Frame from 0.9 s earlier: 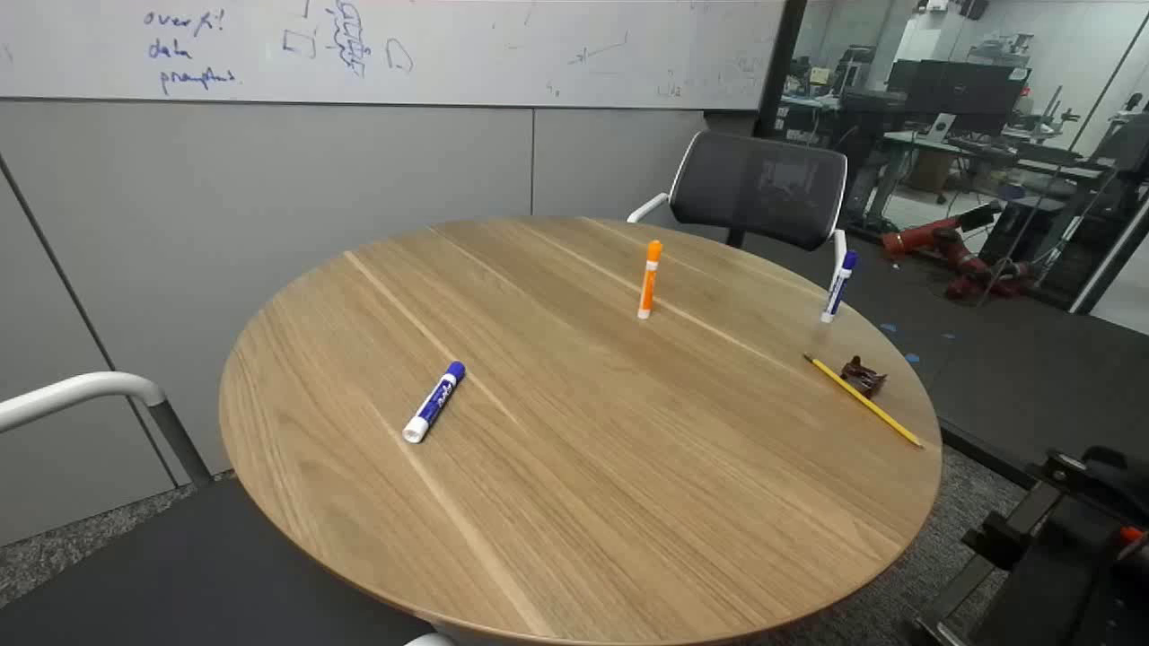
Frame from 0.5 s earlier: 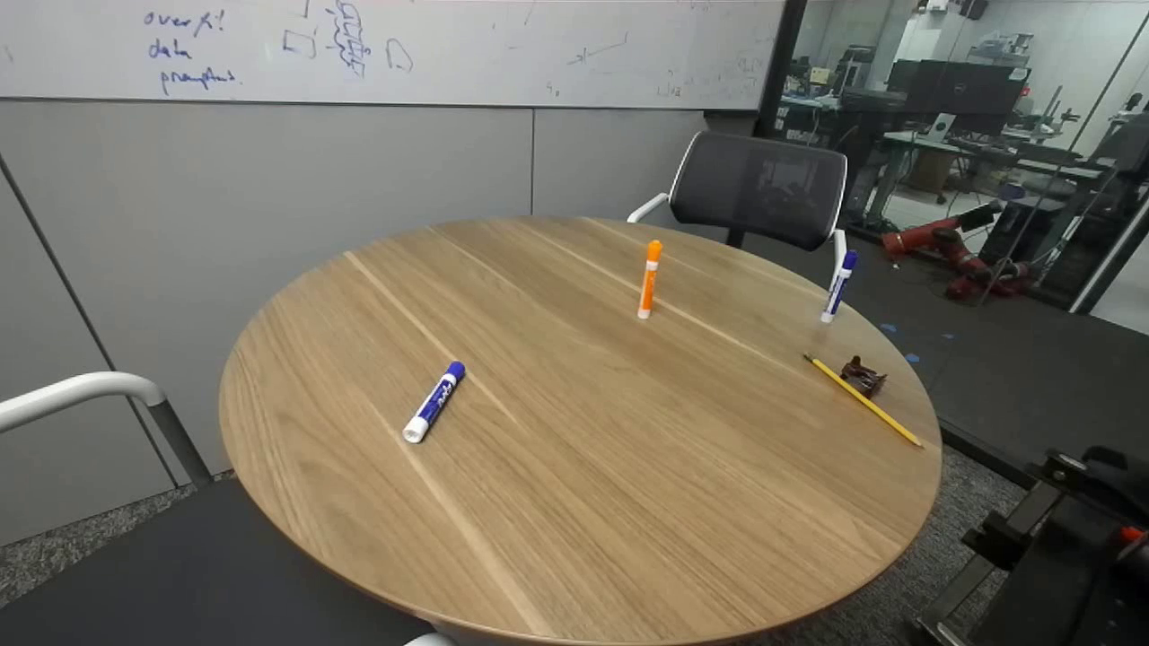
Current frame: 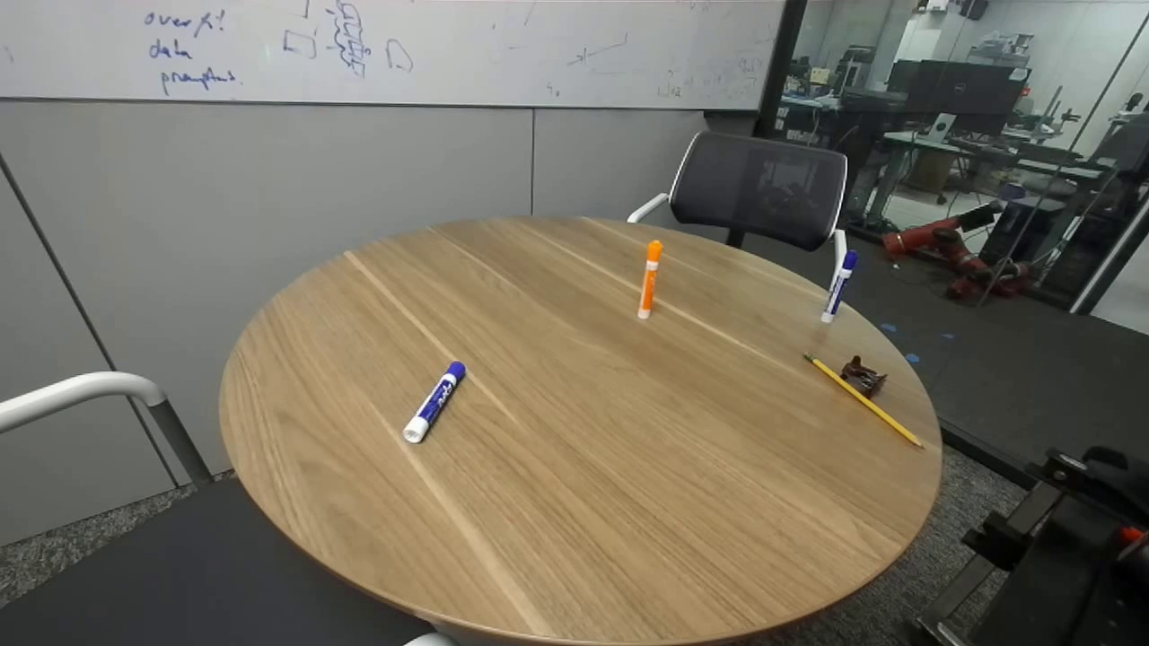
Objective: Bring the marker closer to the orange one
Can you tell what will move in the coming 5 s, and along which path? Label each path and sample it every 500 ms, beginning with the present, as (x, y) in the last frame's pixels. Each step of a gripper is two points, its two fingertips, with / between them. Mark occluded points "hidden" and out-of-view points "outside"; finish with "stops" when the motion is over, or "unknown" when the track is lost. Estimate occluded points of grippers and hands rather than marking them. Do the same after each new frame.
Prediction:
blue Expo marker: (434, 402) (434, 402) (434, 402) (434, 402) (434, 402) (433, 402) (442, 401) (468, 400) (456, 377) (466, 358) (526, 369)
gripper: outside (947, 97)/(863, 120) (722, 238)/(624, 258) (578, 305)/(478, 317) (529, 352)/(439, 355) (518, 399)/(433, 402) (506, 411)/(422, 414) (490, 418)/(435, 419) (467, 409)/(448, 410) (478, 361)/(459, 363) (546, 392)/(530, 397)

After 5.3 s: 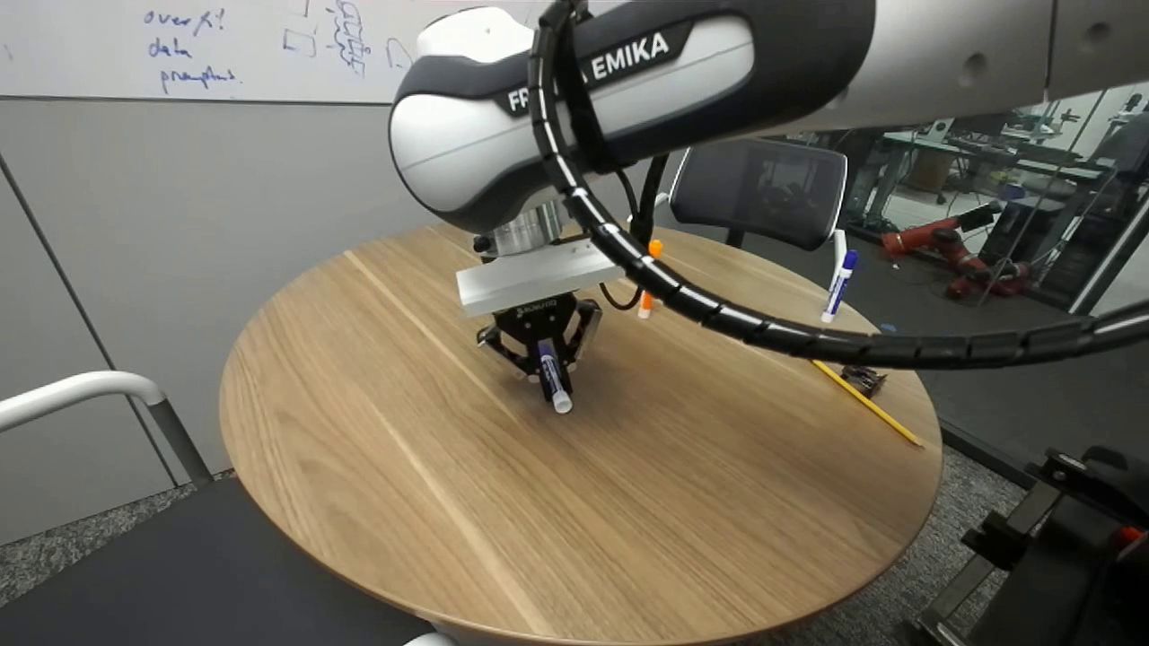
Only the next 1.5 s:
blue Expo marker: (551, 373) (590, 365) (611, 367) (629, 365)
gripper: (567, 388)/(551, 393) (606, 379)/(591, 385) (663, 377)/(617, 397) (679, 372)/(621, 400)

